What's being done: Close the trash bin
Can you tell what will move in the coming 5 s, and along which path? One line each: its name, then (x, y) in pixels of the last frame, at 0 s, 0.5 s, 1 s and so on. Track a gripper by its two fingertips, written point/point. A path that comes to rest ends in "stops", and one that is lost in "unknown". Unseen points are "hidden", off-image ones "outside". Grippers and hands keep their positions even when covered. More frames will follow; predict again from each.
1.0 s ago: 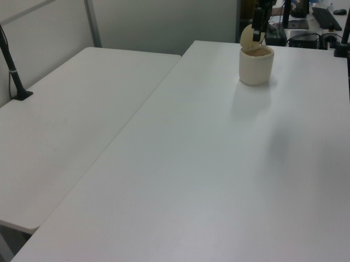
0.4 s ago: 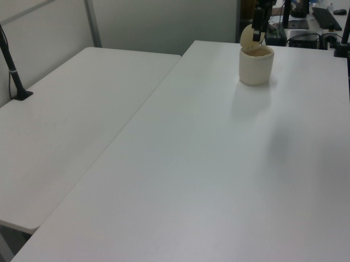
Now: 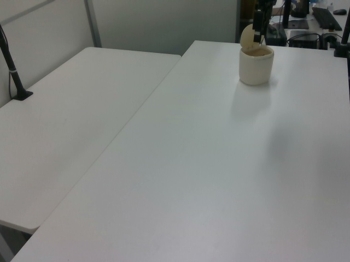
cream trash bin lid: (253, 37) (253, 37) (253, 37) (253, 37) (253, 37) (253, 37) (254, 38) (256, 43) (257, 49) stops
gripper: (263, 34)/(257, 41) (260, 37)/(260, 38) (256, 32)/(256, 32) (260, 31)/(260, 31) (258, 17)/(258, 17) (257, 15)/(257, 15) (256, 24)/(255, 24) (259, 36)/(259, 36) (256, 51)/(256, 51) (256, 53)/(255, 53) (255, 44)/(254, 44)

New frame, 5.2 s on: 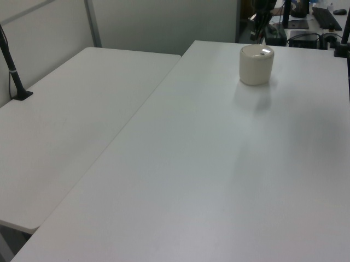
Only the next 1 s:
gripper: (254, 40)/(253, 40) (263, 40)/(254, 46) (262, 43)/(255, 51)

